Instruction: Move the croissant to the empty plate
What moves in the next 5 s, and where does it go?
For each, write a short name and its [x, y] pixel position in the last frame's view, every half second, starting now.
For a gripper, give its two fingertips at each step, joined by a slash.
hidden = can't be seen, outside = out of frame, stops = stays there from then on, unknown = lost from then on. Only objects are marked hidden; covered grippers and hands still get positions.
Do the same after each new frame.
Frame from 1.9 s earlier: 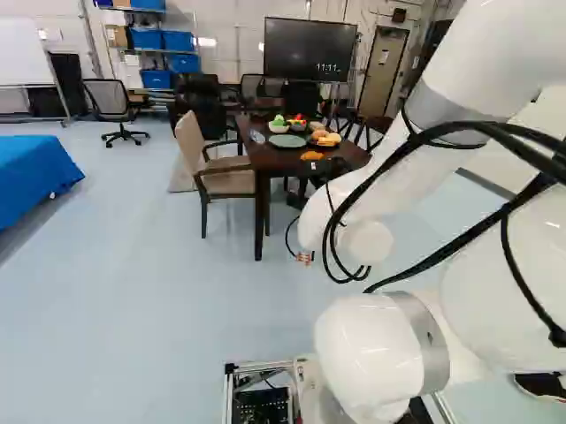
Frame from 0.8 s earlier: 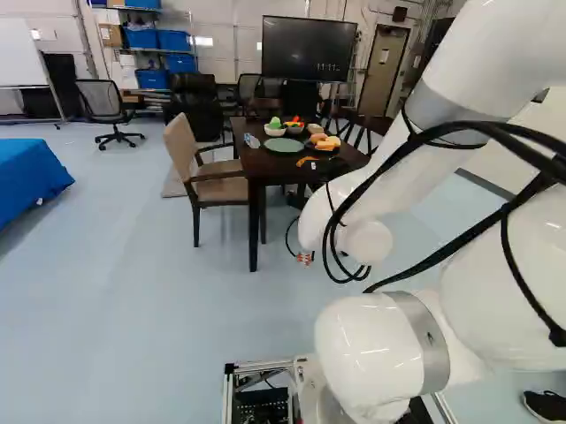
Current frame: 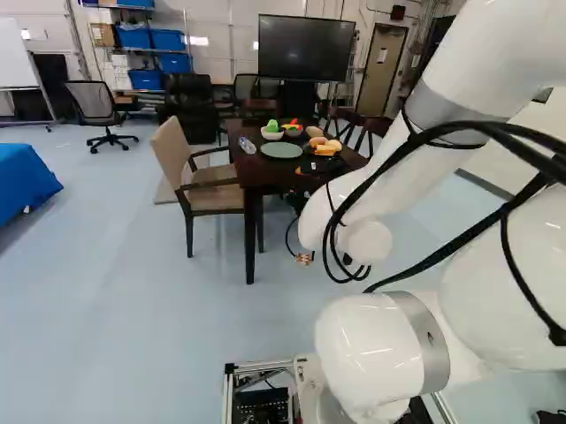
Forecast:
golden-brown croissant: [309, 170] [309, 176] [308, 180] [306, 185] [304, 189] [302, 192] stops
robot's right gripper: [294, 194]/[328, 194] [294, 194]/[328, 194] [294, 194]/[328, 194] [294, 194]/[328, 194] [294, 194]/[328, 194] [294, 194]/[328, 194] [294, 194]/[328, 194] [295, 192]/[329, 191] [298, 179]/[333, 180] [302, 176]/[335, 177] [303, 175]/[335, 177]

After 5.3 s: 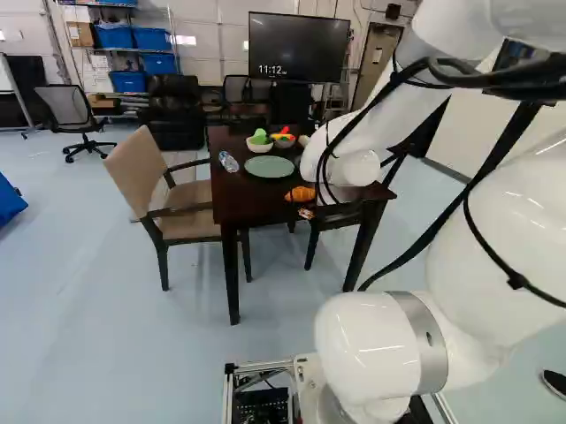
robot's right gripper: [301, 175]/[333, 177] [295, 173]/[326, 176] [290, 171]/[321, 174] [288, 170]/[319, 174] [288, 175]/[319, 180] [292, 175]/[323, 182] [295, 175]/[325, 182] [295, 176]/[325, 183] [295, 176]/[325, 187] [296, 176]/[323, 192] [297, 179]/[321, 200]

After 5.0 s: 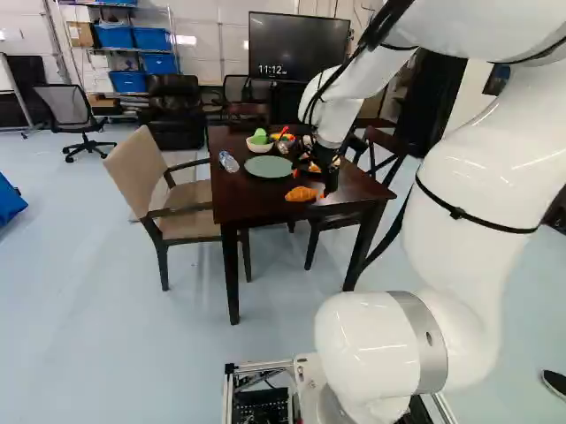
robot's right gripper: [297, 179]/[321, 200] [298, 183]/[320, 206] [298, 187]/[320, 210] [300, 184]/[320, 205] [296, 179]/[316, 199] [290, 180]/[311, 198] [290, 179]/[311, 197] [290, 183]/[310, 201] stops

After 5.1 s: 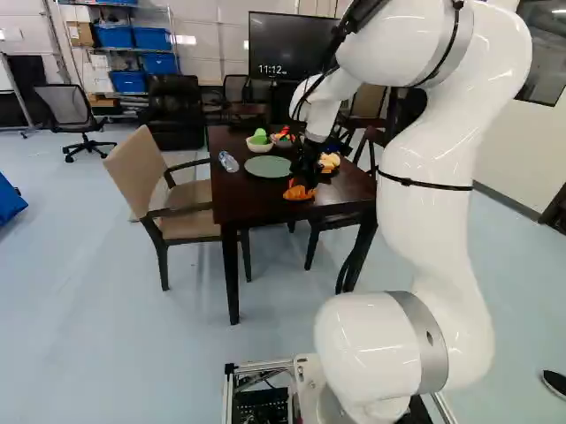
golden-brown croissant: [298, 193] [298, 189] [299, 185] [299, 177] [296, 166] [289, 158] [282, 154] [276, 158] [274, 163] [272, 168] [273, 168]
robot's right gripper: [293, 189]/[305, 200] [293, 190]/[304, 199] [294, 184]/[305, 194] [295, 175]/[306, 185] [292, 160]/[303, 170] [286, 154]/[296, 164] [278, 151]/[288, 160] [270, 154]/[279, 163] [267, 160]/[276, 169] [264, 156]/[281, 172] [263, 154]/[282, 171]

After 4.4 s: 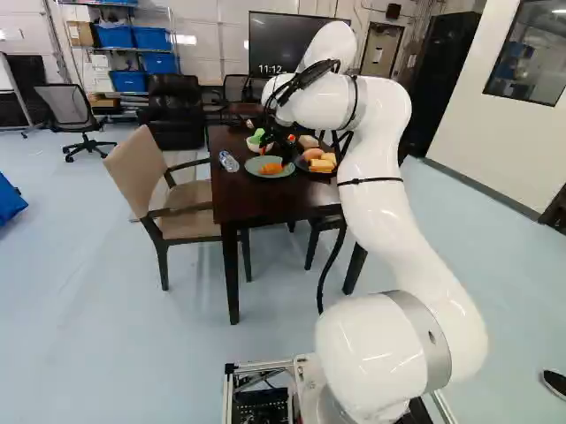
robot's right gripper: [265, 158]/[280, 172] [263, 155]/[282, 172] [263, 151]/[283, 169] [263, 151]/[285, 170] [266, 156]/[289, 175] [270, 161]/[295, 182] [275, 167]/[301, 189] [279, 171]/[305, 194] [279, 172]/[306, 194] [280, 173]/[307, 196] [282, 175]/[310, 198]

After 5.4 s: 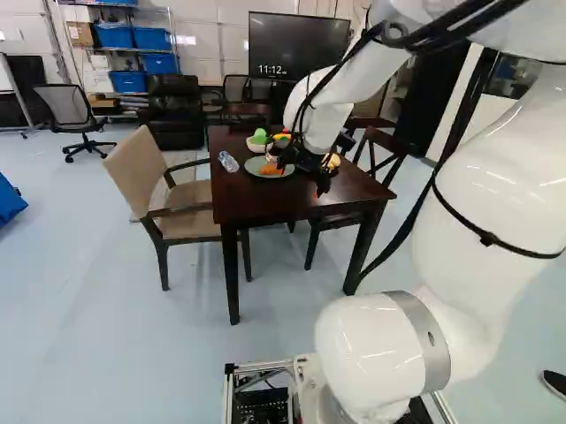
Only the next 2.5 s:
robot's right gripper: [284, 178]/[313, 199] [287, 181]/[318, 199] [289, 186]/[323, 198] [291, 189]/[326, 196] [291, 192]/[328, 195] [292, 194]/[330, 194]

